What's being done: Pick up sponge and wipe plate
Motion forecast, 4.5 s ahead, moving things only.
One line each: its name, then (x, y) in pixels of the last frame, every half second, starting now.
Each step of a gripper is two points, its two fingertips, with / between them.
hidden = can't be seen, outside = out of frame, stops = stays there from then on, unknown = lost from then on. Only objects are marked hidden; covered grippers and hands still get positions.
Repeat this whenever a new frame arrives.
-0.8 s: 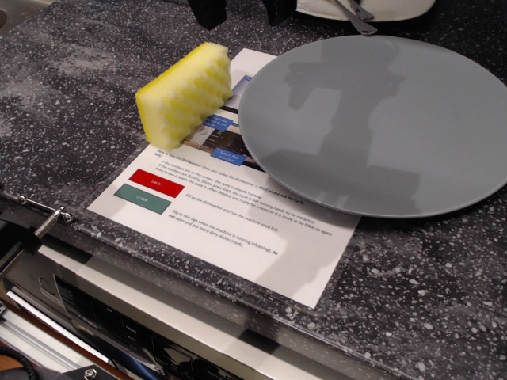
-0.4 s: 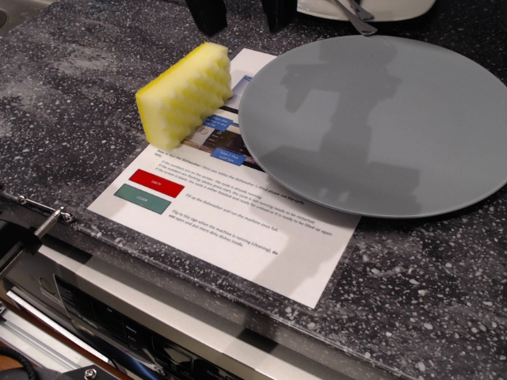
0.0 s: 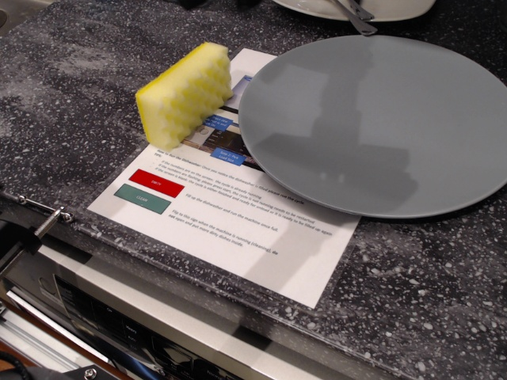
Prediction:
yellow sponge: (184, 96) (184, 96) (187, 97) (190, 98) (209, 64) (261, 79) (289, 107) (308, 109) (350, 134) (414, 154)
gray plate: (382, 125) (382, 125) (382, 125) (382, 125) (382, 125) (382, 125) (382, 125) (389, 125) (406, 132) (414, 135)
black robot gripper: (189, 8)/(250, 5) (162, 17)/(208, 23) (168, 45)/(206, 53) (173, 73)/(203, 83) (194, 43)/(219, 51) (247, 55)/(269, 62) (279, 89)/(299, 96) (303, 95)/(323, 101) (345, 119)/(366, 123) (404, 134)/(425, 138)

